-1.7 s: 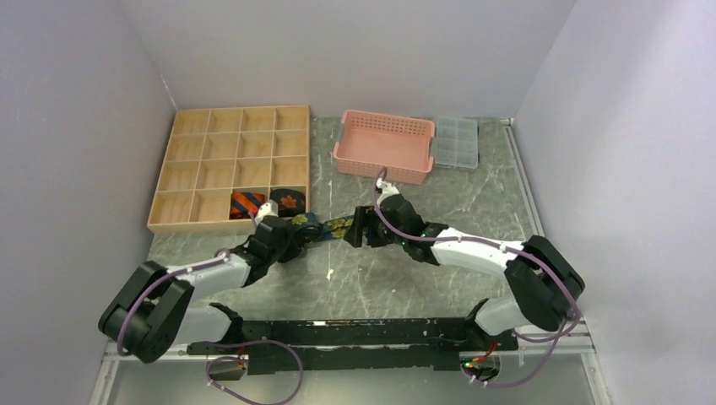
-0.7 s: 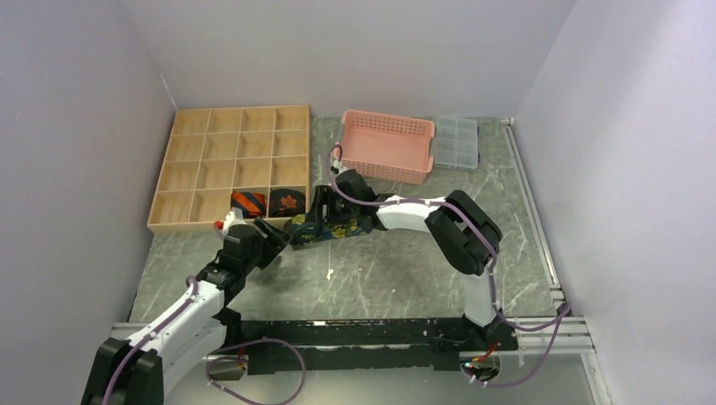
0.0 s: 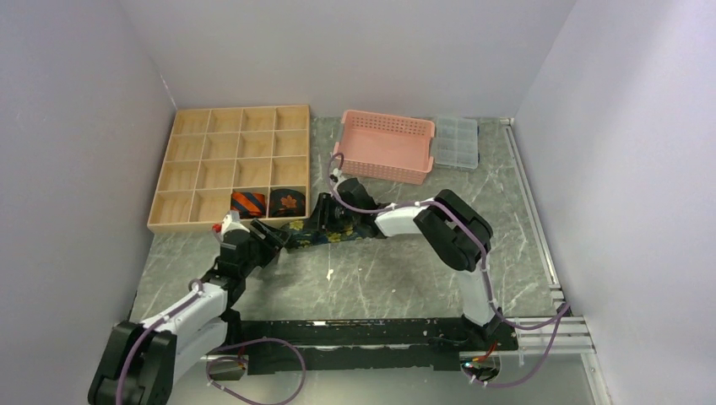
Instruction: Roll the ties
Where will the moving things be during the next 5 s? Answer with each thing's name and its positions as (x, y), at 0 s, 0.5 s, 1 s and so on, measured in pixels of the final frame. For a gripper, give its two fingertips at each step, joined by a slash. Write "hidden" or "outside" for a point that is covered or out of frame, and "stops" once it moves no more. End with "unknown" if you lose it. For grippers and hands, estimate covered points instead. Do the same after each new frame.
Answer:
dark blue floral tie: (324, 232) (322, 234) (320, 234) (318, 234) (318, 234) (318, 234) (317, 235) (309, 239) stops
robot's left gripper: (277, 246)/(289, 233) (276, 245)/(288, 231) (287, 245)/(295, 232) (288, 244)/(296, 233) (280, 245)/(290, 232) (290, 240)/(296, 233) (291, 238)/(296, 234) (278, 240)/(285, 237) (269, 241)/(277, 240) (276, 241)/(284, 241) (293, 238)/(300, 239)
robot's right gripper: (304, 229)/(312, 230) (305, 232)/(313, 233) (306, 233)/(313, 233) (306, 233)/(313, 233) (306, 233)/(313, 233) (306, 233)/(313, 233) (303, 234)/(319, 235) (332, 234)/(353, 235) (364, 247)/(386, 247) (380, 244)/(402, 246) (387, 249)/(410, 251)

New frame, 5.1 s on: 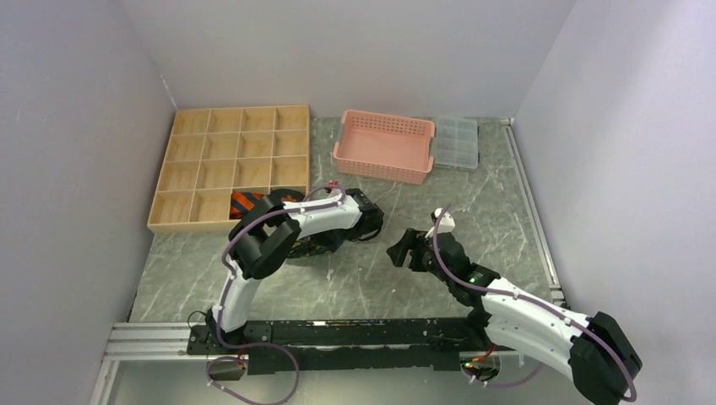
robot's left gripper: (297, 238)/(304, 240) (306, 242)/(313, 244) (310, 244)/(325, 248) (312, 238)/(332, 240) (266, 243)/(286, 232) (272, 239)/(286, 224) (275, 244)/(289, 230) (279, 248)/(294, 234) (288, 248)/(305, 236) (300, 248)/(315, 239) (302, 248)/(316, 240)
robot's right gripper: (389, 249)/(411, 252) (391, 250)/(414, 253) (393, 252)/(416, 255) (392, 254)/(415, 256) (347, 239)/(367, 237) (307, 236)/(329, 232) (312, 243)/(334, 238) (318, 244)/(340, 240) stops

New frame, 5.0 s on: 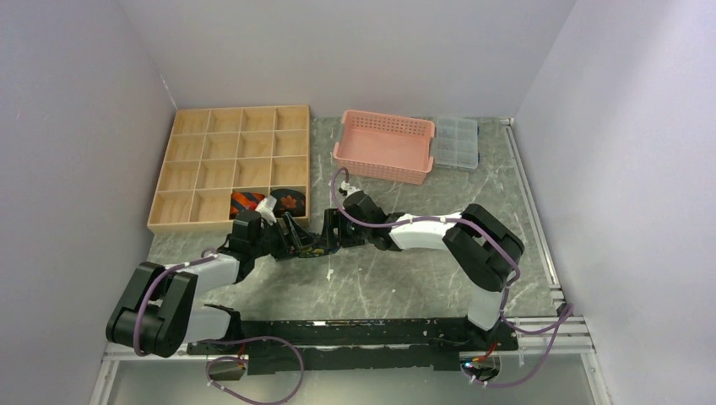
dark blue floral tie: (312, 245) (312, 245) (312, 244) (312, 244) (313, 243) (314, 243) (313, 239) (300, 222) (293, 178) (295, 153) (298, 163)
robot's left gripper: (302, 248)/(316, 240) (297, 250)/(314, 241) (298, 249)/(314, 241) (302, 247)/(315, 241) (304, 247)/(318, 241) (311, 245)/(314, 243) (307, 244)/(312, 242) (296, 224)/(303, 222) (294, 169)/(301, 168) (287, 149)/(293, 147) (295, 163)/(299, 161)
robot's right gripper: (320, 243)/(340, 241) (320, 243)/(340, 241) (320, 242)/(339, 241) (320, 242)/(340, 241) (321, 241)/(340, 240) (321, 241)/(341, 240) (334, 236)/(355, 235) (354, 236)/(376, 235) (359, 234)/(382, 233) stops

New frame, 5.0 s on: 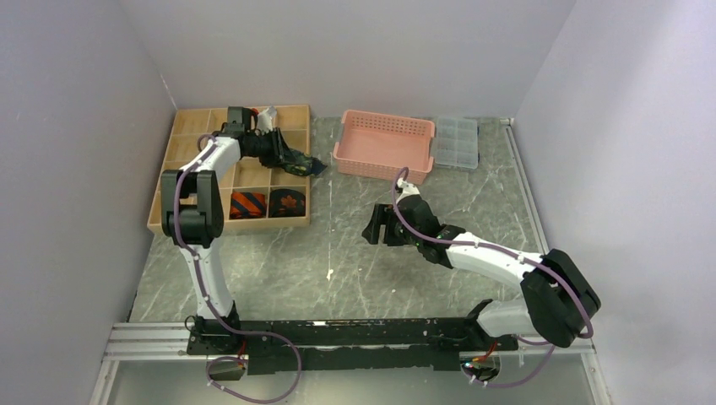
robot's left gripper: (294, 164)/(299, 162) (284, 169)/(289, 167) (286, 173)/(293, 173) (280, 174)/(306, 176) (273, 159)/(301, 161) (264, 166)/(281, 165) (275, 170)/(288, 168) (278, 171)/(291, 169) (270, 157)/(296, 152) (253, 167)/(281, 160) (235, 185)/(264, 173)
robot's right gripper: (364, 233)/(386, 233) (365, 232)/(387, 233) (368, 234)/(390, 235) (369, 235)/(391, 236) (369, 234)/(391, 234) (369, 234)/(390, 234) (369, 233)/(391, 234) (369, 234)/(391, 235) (371, 233)/(393, 233) (379, 218)/(407, 219) (388, 195)/(415, 200)

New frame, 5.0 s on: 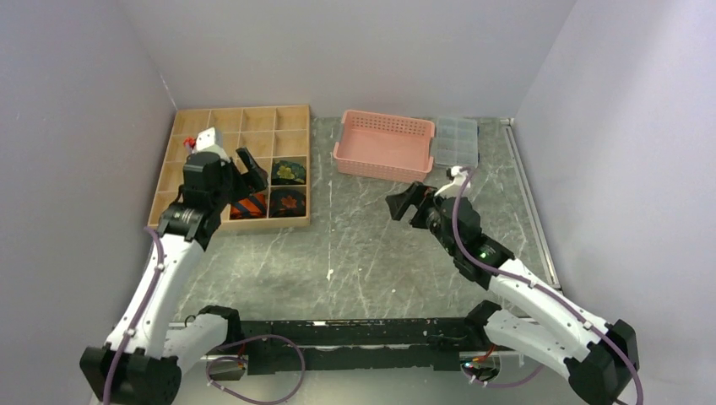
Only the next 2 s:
robot's left gripper: (236, 184)/(265, 172) (225, 202)/(256, 193) (217, 212)/(247, 205) (215, 209)/(243, 202) (220, 201)/(248, 196)
robot's right gripper: (388, 197)/(416, 202) (407, 177)/(438, 185) (463, 196)/(497, 207) (457, 205)/(488, 212) (466, 197)/(497, 206)

